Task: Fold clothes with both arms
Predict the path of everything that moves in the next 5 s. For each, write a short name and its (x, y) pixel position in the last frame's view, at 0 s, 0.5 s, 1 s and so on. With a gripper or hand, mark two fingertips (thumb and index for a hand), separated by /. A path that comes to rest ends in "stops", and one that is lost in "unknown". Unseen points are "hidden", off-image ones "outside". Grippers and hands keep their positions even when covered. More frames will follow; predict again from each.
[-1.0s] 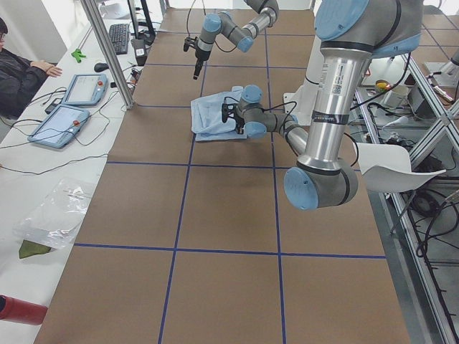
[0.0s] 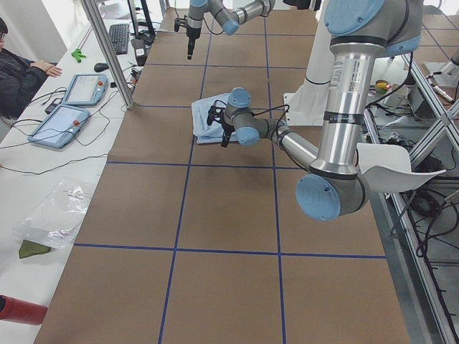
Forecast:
robot's left gripper: (223, 145)/(227, 130) (192, 165)/(204, 151) (182, 215)/(197, 197) (199, 252)/(210, 228) (210, 257)/(218, 231) (212, 255)/(219, 230) (216, 248)/(223, 222) stops
robot's right gripper: (190, 59)/(191, 50) (197, 34)/(196, 26) (215, 14)/(212, 7) (234, 8)/(233, 2) (239, 4)/outside (241, 6)/outside stops

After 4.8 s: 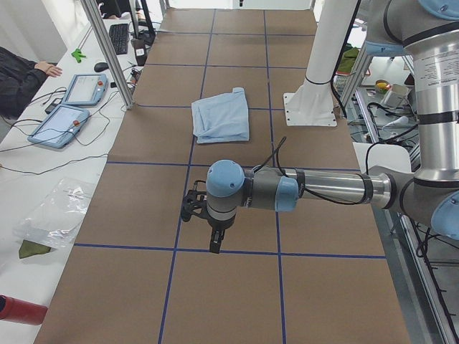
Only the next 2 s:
human hand on the left: (52, 67)/(57, 67) outside outside (39, 53)/(42, 51) (51, 65)/(55, 64)

